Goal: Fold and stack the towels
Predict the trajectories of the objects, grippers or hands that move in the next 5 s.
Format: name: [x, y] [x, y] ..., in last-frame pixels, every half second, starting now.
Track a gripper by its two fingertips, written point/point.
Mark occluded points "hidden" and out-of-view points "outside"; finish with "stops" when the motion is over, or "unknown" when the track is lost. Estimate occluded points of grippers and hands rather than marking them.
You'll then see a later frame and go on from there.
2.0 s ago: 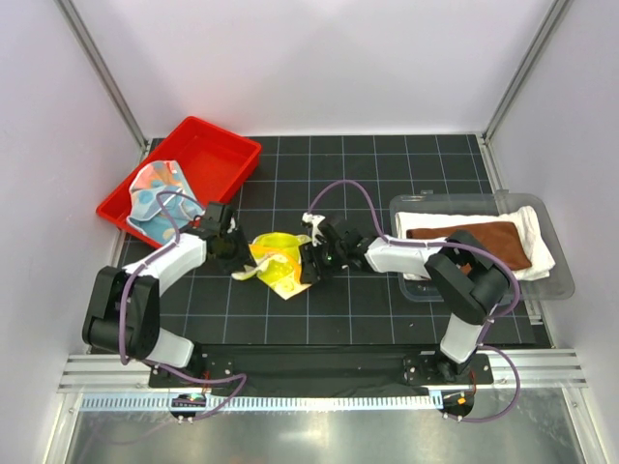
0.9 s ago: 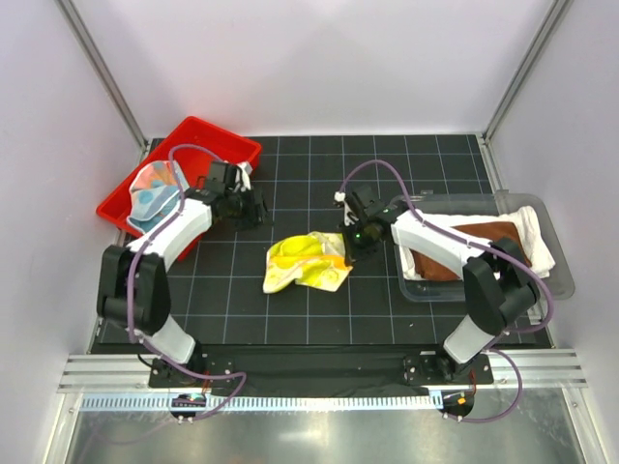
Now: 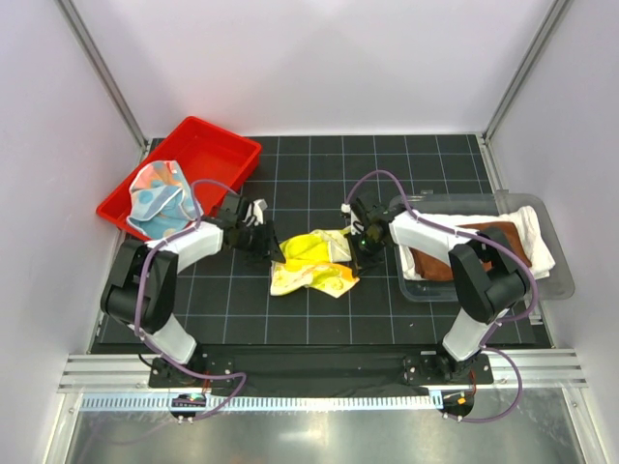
yellow crocodile towel: [313, 263] [313, 260] [309, 231] [292, 212] [300, 261] [313, 244] [312, 247] [311, 251] [312, 256] [313, 261] [313, 265]
robot's left gripper: [273, 264]/[285, 261] [281, 263]/[281, 263] [275, 195]/[276, 195] [242, 184]/[243, 184] [241, 162]/[241, 162] [277, 160]/[277, 160] [273, 160]/[273, 160] [272, 210]/[272, 210] [268, 234]/[268, 234] [272, 256]/[272, 256] [266, 260]/[277, 261]
robot's right gripper: [355, 275]/[355, 275] [354, 273]/[354, 273] [344, 198]/[344, 198] [373, 195]/[373, 195] [355, 168]/[355, 168] [358, 161]/[358, 161] [353, 172]/[353, 172] [353, 216]/[353, 216] [351, 242]/[351, 242] [356, 264]/[356, 264] [361, 277]/[367, 273]

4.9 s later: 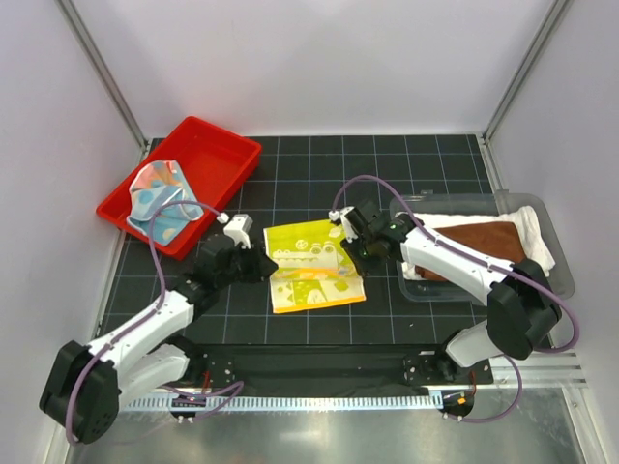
robot's left gripper: [268, 264]/[276, 264] [269, 273]/[278, 271] [265, 289]/[278, 285] [269, 294]/[279, 291] [274, 296]/[277, 295] [274, 296]/[277, 295] [276, 294]/[276, 294] [277, 289]/[277, 289] [278, 307]/[278, 307] [277, 312]/[277, 312] [271, 301]/[284, 299]
robot's right gripper: [359, 273]/[364, 269] [352, 269]/[359, 267] [360, 282]/[371, 283] [359, 284]/[366, 285] [359, 283]/[363, 284] [357, 284]/[363, 285] [361, 286]/[361, 286] [360, 279]/[360, 279] [370, 294]/[370, 294] [368, 301]/[368, 301] [357, 293]/[375, 293]

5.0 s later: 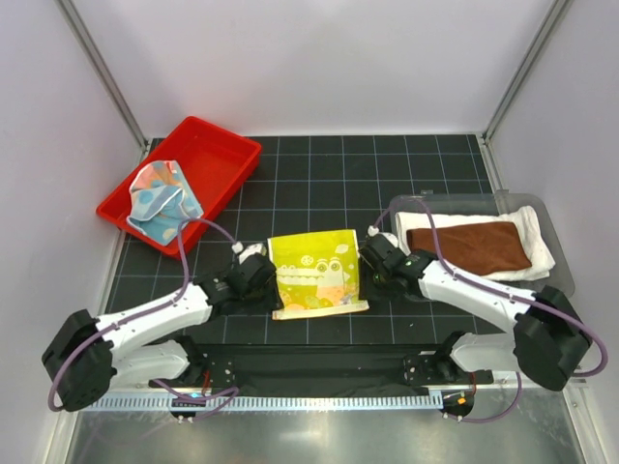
yellow crocodile towel: [316, 275] [317, 275] [317, 275] [317, 275] [317, 275] [317, 275] [317, 275] [314, 270] [310, 260] [312, 248] [313, 243]
robot's left gripper: [270, 306]/[282, 303] [274, 215]/[290, 219] [272, 226]/[283, 232] [274, 236]/[282, 240] [275, 237]/[279, 239] [270, 231]/[278, 235] [270, 236]/[277, 240] [275, 237]/[275, 237] [277, 219]/[277, 219] [274, 213]/[274, 213] [273, 205]/[273, 205]
robot's right gripper: [360, 297]/[377, 297] [331, 227]/[346, 217] [345, 233]/[357, 223] [346, 237]/[353, 231] [351, 234]/[357, 229] [350, 234]/[355, 230] [352, 233]/[353, 233] [352, 233]/[353, 232] [351, 228]/[351, 228] [357, 213]/[357, 212] [358, 207]/[358, 206]

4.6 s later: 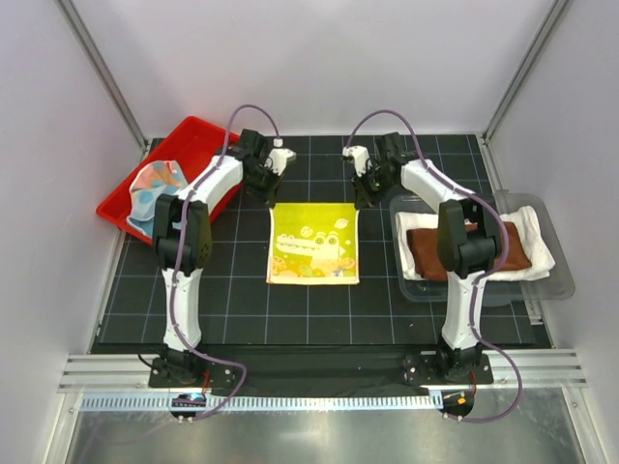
yellow crocodile towel: [313, 244] [313, 243] [312, 247] [313, 253] [313, 258] [313, 260] stops
robot's left gripper: [274, 206]/[274, 206] [273, 209]/[273, 209] [269, 222]/[269, 222] [271, 241]/[271, 241] [272, 256]/[272, 256] [271, 265]/[271, 265] [264, 270]/[269, 275] [270, 266]/[277, 268] [262, 266]/[273, 268] [263, 272]/[272, 272] [263, 274]/[271, 274]
robot's right gripper: [357, 207]/[358, 207] [359, 210]/[360, 209] [357, 222]/[357, 221] [360, 239]/[360, 239] [361, 253]/[361, 253] [360, 263]/[360, 262] [358, 275]/[368, 272] [348, 274]/[354, 273] [343, 261]/[358, 260] [341, 258]/[365, 260] [336, 264]/[359, 266]

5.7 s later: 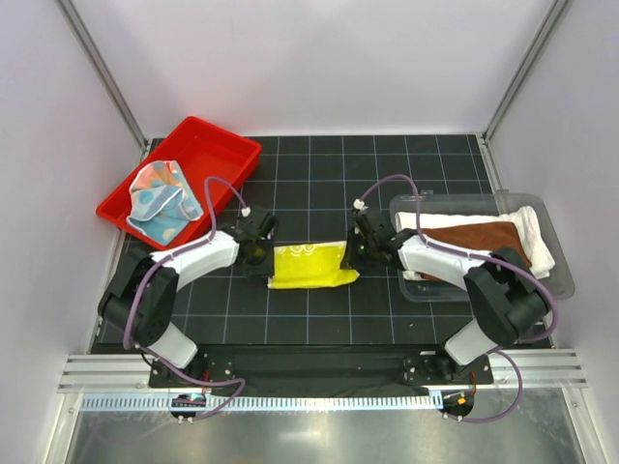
yellow crocodile towel: [311, 265] [339, 269] [389, 262] [425, 245] [443, 241] [451, 240] [456, 241] [462, 243] stops
blue and orange dotted towel: [162, 201] [162, 201] [162, 201] [162, 201] [162, 201] [162, 201] [162, 201] [162, 201] [162, 201] [164, 200] [180, 180]
robot's left gripper: [261, 275]/[270, 274] [249, 233]/[262, 233] [248, 246]/[261, 247] [247, 245]/[260, 247] [245, 245]/[258, 247] [248, 243]/[262, 245] [250, 236]/[264, 238] [255, 224]/[268, 227] [233, 205]/[249, 205] [155, 186]/[173, 179] [172, 192]/[172, 192]
robot's right gripper: [343, 266]/[345, 266] [367, 262]/[370, 261] [419, 252]/[422, 252] [461, 242]/[464, 242] [480, 233]/[483, 233] [484, 230]/[487, 231] [491, 231]/[494, 231] [487, 220]/[512, 224] [481, 231]/[494, 236] [465, 183]/[488, 194] [419, 183]/[443, 189]

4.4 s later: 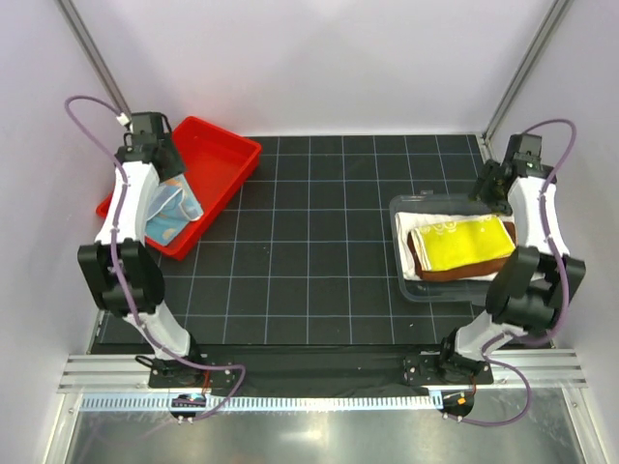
blue and orange dotted towel: [162, 201] [168, 197] [217, 123] [293, 264] [287, 269] [286, 270] [287, 271] [288, 272] [289, 271] [298, 257] [313, 270]
robot's left gripper: [161, 181]/[180, 172] [172, 195]/[172, 195] [201, 122]/[201, 122] [266, 275]/[272, 273] [248, 234]/[265, 230] [238, 243]/[254, 239] [238, 245]/[255, 240] [241, 244]/[256, 240] [254, 239]/[254, 239] [260, 213]/[260, 213] [261, 238]/[261, 238]
robot's right gripper: [471, 201]/[491, 211] [430, 182]/[454, 190] [398, 178]/[422, 182] [373, 217]/[398, 219] [338, 215]/[355, 216] [323, 226]/[335, 224] [325, 230]/[325, 230] [335, 237]/[335, 237] [335, 237]/[335, 237] [355, 211]/[355, 211] [385, 233]/[385, 233]

